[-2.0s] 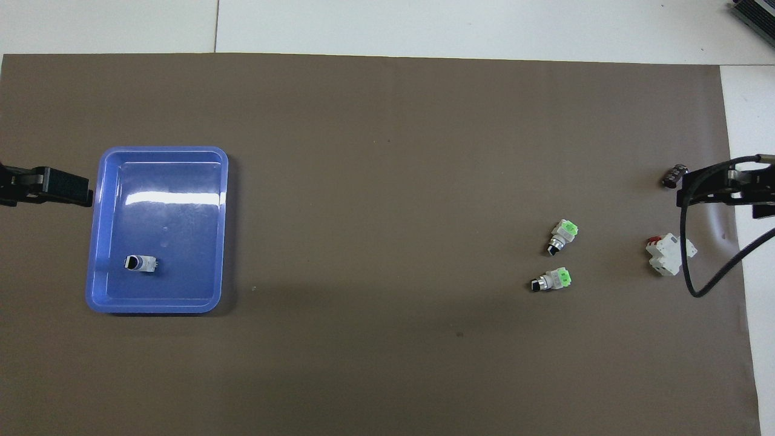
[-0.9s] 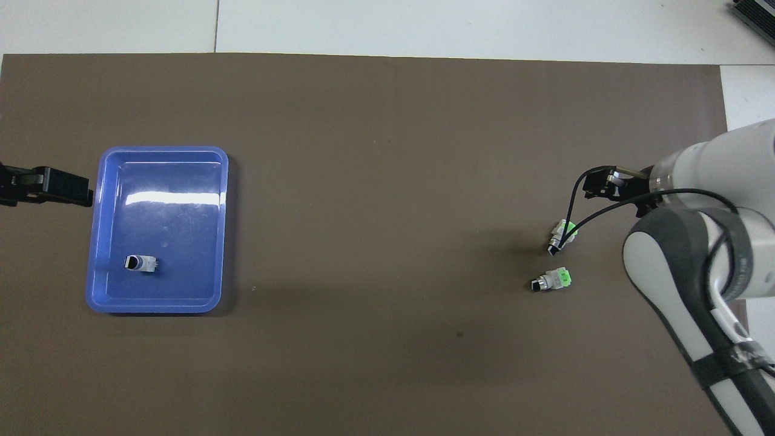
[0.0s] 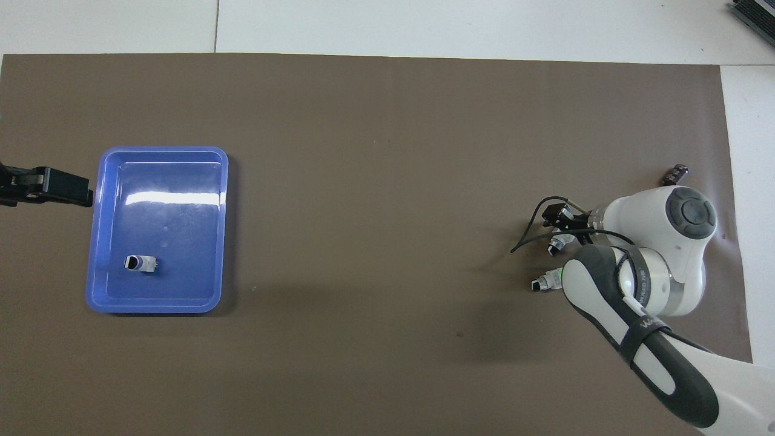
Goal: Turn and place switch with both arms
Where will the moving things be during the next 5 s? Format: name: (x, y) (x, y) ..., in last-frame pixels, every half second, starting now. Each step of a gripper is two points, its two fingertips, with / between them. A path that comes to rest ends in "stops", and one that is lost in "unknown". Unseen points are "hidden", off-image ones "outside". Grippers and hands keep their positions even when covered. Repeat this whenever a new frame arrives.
white and green rotary switch: (562, 236) (559, 234) (509, 194) (417, 176) (319, 182) (277, 198) (263, 205) (254, 209) (252, 207) (243, 217) (241, 219)
robot's left gripper: (84, 198)/(12, 198) (84, 198)/(12, 198) (84, 198)/(12, 198) (84, 198)/(12, 198) (84, 198)/(12, 198) (86, 200)/(15, 200) (111, 212)/(43, 211) (140, 238)/(91, 245) (166, 239)/(133, 266) (184, 205)/(166, 242) (186, 194)/(178, 225)
robot's right gripper: (578, 248)/(545, 223) (563, 238)/(550, 225) (519, 210)/(511, 191) (402, 179)/(401, 152) (307, 198)/(306, 169) (266, 214)/(267, 184) (249, 223)/(252, 193) (249, 224)/(252, 194) (249, 221)/(252, 191) (237, 233)/(239, 203) (237, 232)/(240, 202)

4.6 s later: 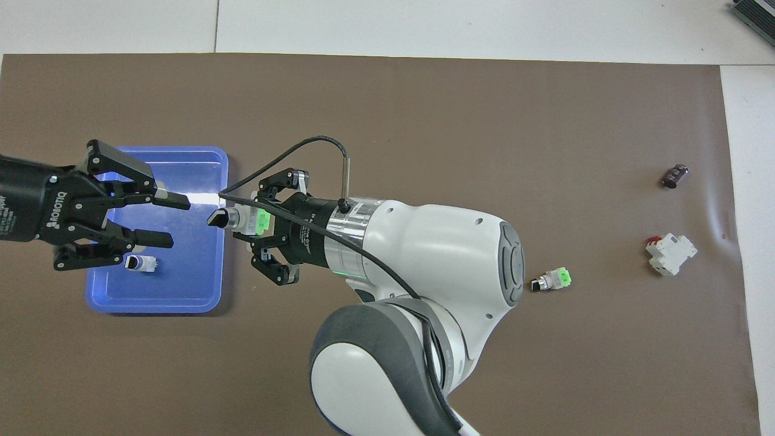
robot's left gripper: (186, 201)/(171, 237) (185, 193)/(178, 221) (203, 186)/(198, 214) (211, 189)/(205, 217) (220, 206)/(212, 231) (219, 211)/(212, 233) (200, 201)/(194, 224) (201, 192)/(197, 216) (204, 191)/(200, 214) (215, 199)/(209, 227) (214, 203)/(211, 224)

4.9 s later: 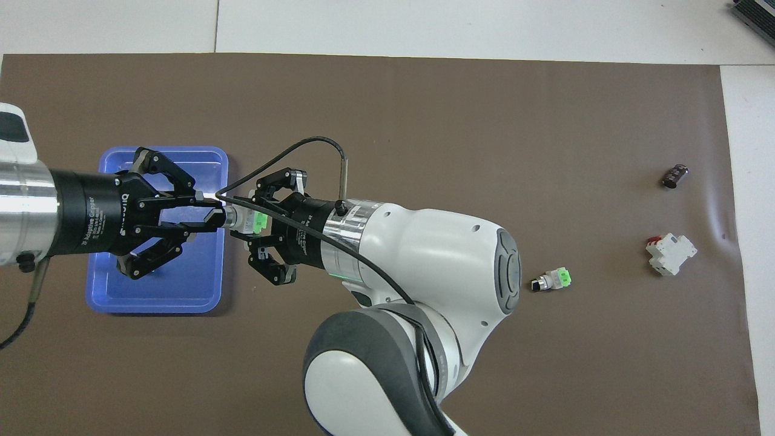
robot's left gripper: (215, 203)/(211, 224) (213, 202)/(209, 224) (212, 200)/(207, 226) (211, 201)/(207, 225) (210, 207)/(208, 220) (211, 207)/(209, 220) (213, 213)/(214, 225) (205, 225)/(209, 232) (202, 225)/(206, 231) (203, 213)/(204, 221) (207, 208)/(204, 216)

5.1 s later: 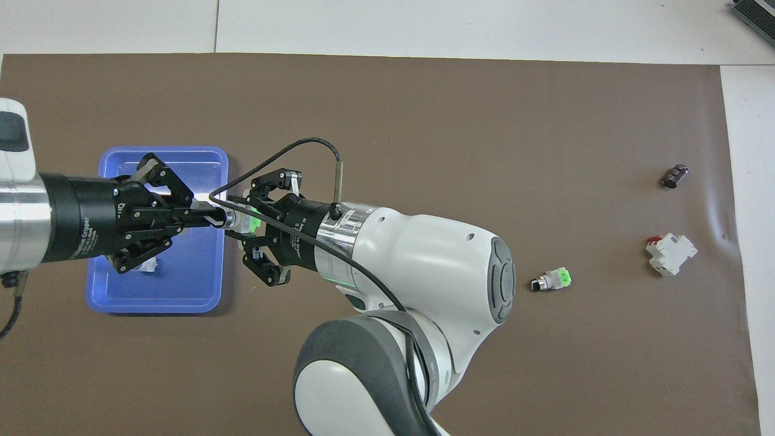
white and green rotary switch: (234, 220) (235, 226) (235, 239) (231, 248) (238, 249) (212, 245) (180, 244) (150, 232) (157, 209) (170, 219) (172, 226)
robot's left gripper: (208, 209)/(205, 216) (221, 216)/(215, 220) (217, 235)/(210, 236) (213, 242)/(206, 243) (215, 270)/(209, 270) (195, 264)/(190, 265) (158, 263)/(152, 264) (125, 248)/(119, 248) (146, 222)/(140, 222) (162, 198)/(141, 197) (151, 193)/(126, 189)
robot's right gripper: (229, 230)/(232, 200) (231, 236)/(233, 206) (226, 252)/(227, 222) (223, 258)/(224, 228) (236, 257)/(239, 190) (243, 252)/(244, 186) (328, 234)/(309, 178) (475, 200)/(436, 165) (596, 175)/(545, 162) (721, 184)/(658, 174) (770, 206)/(700, 194)

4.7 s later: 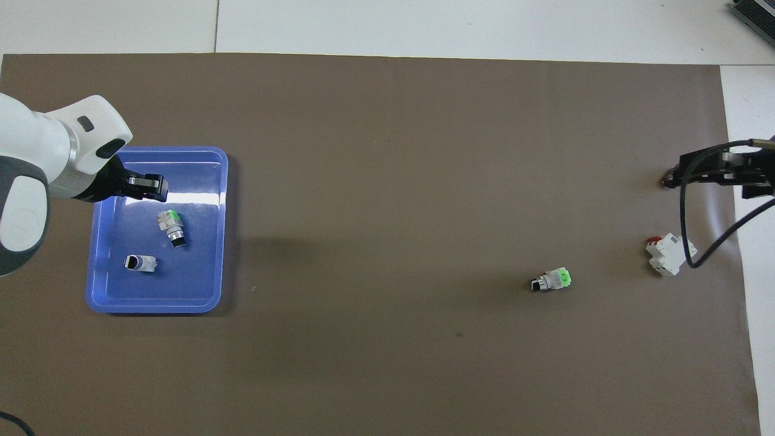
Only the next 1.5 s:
robot's left gripper: (161, 187)/(138, 185) (130, 208)/(102, 203) (132, 198)/(68, 186) (134, 197)/(67, 191)
robot's right gripper: (764, 196)/(696, 184) (767, 208)/(697, 196) (758, 213)/(688, 201) (751, 214)/(681, 204)

